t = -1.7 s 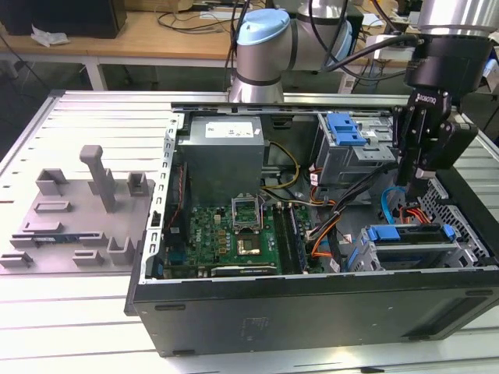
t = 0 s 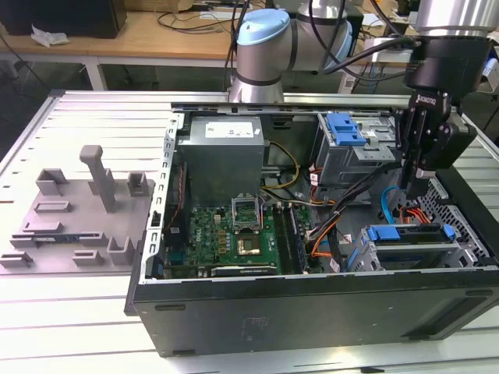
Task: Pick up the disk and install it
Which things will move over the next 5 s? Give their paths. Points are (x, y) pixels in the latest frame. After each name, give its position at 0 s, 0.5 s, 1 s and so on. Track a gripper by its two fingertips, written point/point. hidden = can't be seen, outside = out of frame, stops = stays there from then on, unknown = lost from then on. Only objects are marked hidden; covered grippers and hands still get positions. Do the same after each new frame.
blue SATA cable with black connector: (395, 199) (395, 200) (394, 200) (394, 201) (394, 201) (396, 203) (398, 205) (400, 207) (401, 209) stops
gripper: (408, 188)/(416, 194) (409, 190)/(413, 193) (408, 191)/(412, 194) (409, 191)/(411, 193) (409, 192)/(411, 193) (412, 198)/(414, 200) (414, 204)/(416, 206) (418, 208)/(420, 211) (417, 209)/(419, 212) (416, 207)/(418, 210) (418, 211)/(420, 214)

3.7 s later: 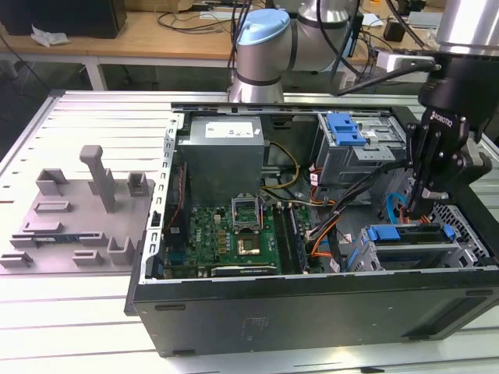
gripper: (418, 209)/(420, 212) (417, 208)/(419, 211) (416, 207)/(418, 211) (419, 213)/(420, 216) (420, 214)/(421, 218) (420, 215)/(422, 219) (421, 216)/(423, 219) (421, 217)/(423, 220) (420, 218)/(422, 222) stops

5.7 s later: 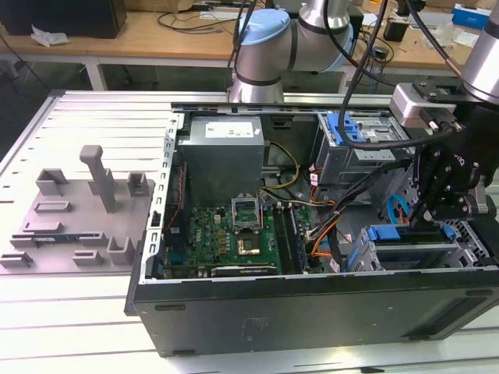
gripper: (418, 222)/(420, 226) (416, 221)/(419, 226) (415, 208)/(427, 232) (416, 196)/(435, 230) (421, 196)/(433, 218) (425, 204)/(428, 210) (427, 209)/(428, 209) (426, 212)/(427, 213) (424, 215)/(425, 215) (423, 218)/(423, 219) (422, 220)/(422, 220)

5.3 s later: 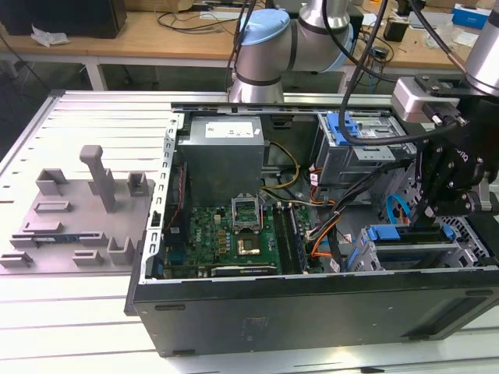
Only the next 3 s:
gripper: (421, 221)/(421, 221) (420, 222)/(420, 223) (420, 224)/(420, 224) (419, 224)/(420, 224) (423, 219)/(423, 220) (427, 214)/(427, 214) (428, 209)/(428, 210)

